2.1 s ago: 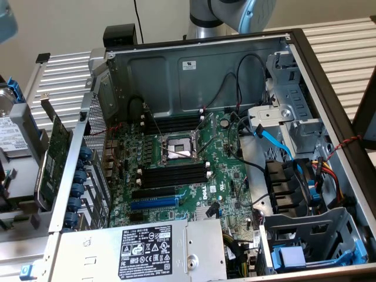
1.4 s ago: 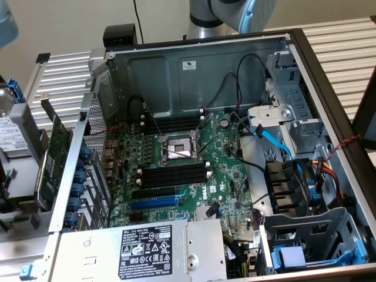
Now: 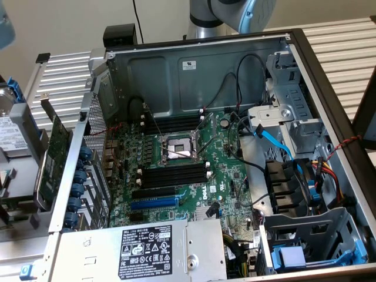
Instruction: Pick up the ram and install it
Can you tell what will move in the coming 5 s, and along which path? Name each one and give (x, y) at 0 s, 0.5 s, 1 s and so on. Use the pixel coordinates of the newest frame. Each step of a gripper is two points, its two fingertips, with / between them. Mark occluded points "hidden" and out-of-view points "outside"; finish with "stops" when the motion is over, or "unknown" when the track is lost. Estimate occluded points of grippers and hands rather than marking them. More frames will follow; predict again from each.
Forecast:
green RAM stick: (0, 206) (0, 205) (0, 203) (0, 199) (0, 194) (0, 185) (0, 175) (0, 167) (0, 164) (0, 160) (0, 149)

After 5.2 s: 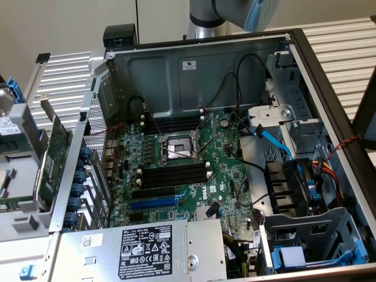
green RAM stick: (0, 145) (0, 137) (0, 131) (0, 129) (10, 128) (26, 126) (42, 125) (57, 124) (73, 123) (89, 122) (104, 121)
black robot gripper: outside outside outside (14, 130)/(16, 126) (23, 129)/(25, 125) (39, 127)/(41, 123) (55, 127)/(56, 122) (70, 126)/(72, 121) (86, 125)/(87, 120) (102, 124)/(103, 119) (118, 122)/(119, 118)

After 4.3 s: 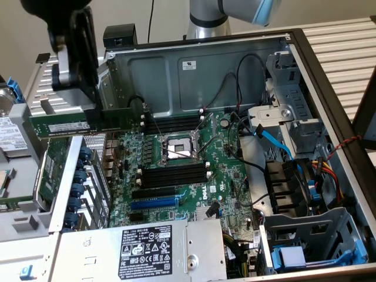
green RAM stick: (82, 123) (98, 121) (114, 120) (131, 118) (147, 114) (164, 108) (168, 104) (169, 101) (169, 98) (170, 95) (170, 98)
black robot gripper: (96, 125)/(96, 120) (112, 123)/(112, 118) (128, 121)/(129, 117) (145, 119)/(145, 114) (162, 115)/(162, 110) (178, 108)/(178, 104) (182, 104)/(182, 100) (182, 100)/(182, 96) (182, 97)/(182, 93) (182, 93)/(182, 89) (182, 97)/(182, 93)

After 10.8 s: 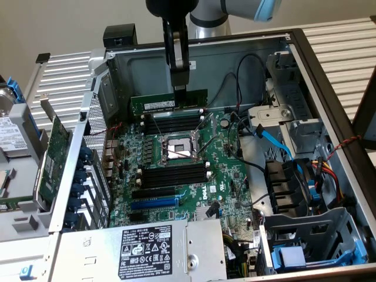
green RAM stick: (169, 102) (169, 104) (169, 105) (169, 107) (169, 108) (169, 110) (169, 112) (169, 114) (170, 119) (170, 124) (170, 129)
black robot gripper: (180, 102)/(180, 98) (180, 104)/(180, 99) (180, 105)/(180, 101) (180, 106)/(180, 102) (180, 108)/(180, 104) (180, 110)/(180, 105) (180, 111)/(180, 107) (180, 113)/(180, 109) (180, 118)/(180, 114) (180, 123)/(180, 119) (180, 128)/(180, 124)

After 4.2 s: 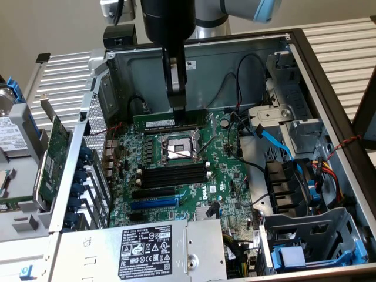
green RAM stick: (170, 121) (170, 126) (170, 130) (171, 132) (171, 134) (171, 136) (172, 139) (172, 140) (172, 141) stops
black robot gripper: (180, 120)/(180, 116) (180, 125)/(180, 121) (180, 129)/(180, 125) (181, 131)/(181, 127) (181, 134)/(181, 129) (181, 136)/(181, 132) (181, 138)/(181, 134) (181, 139)/(181, 135) (181, 141)/(181, 136) stops

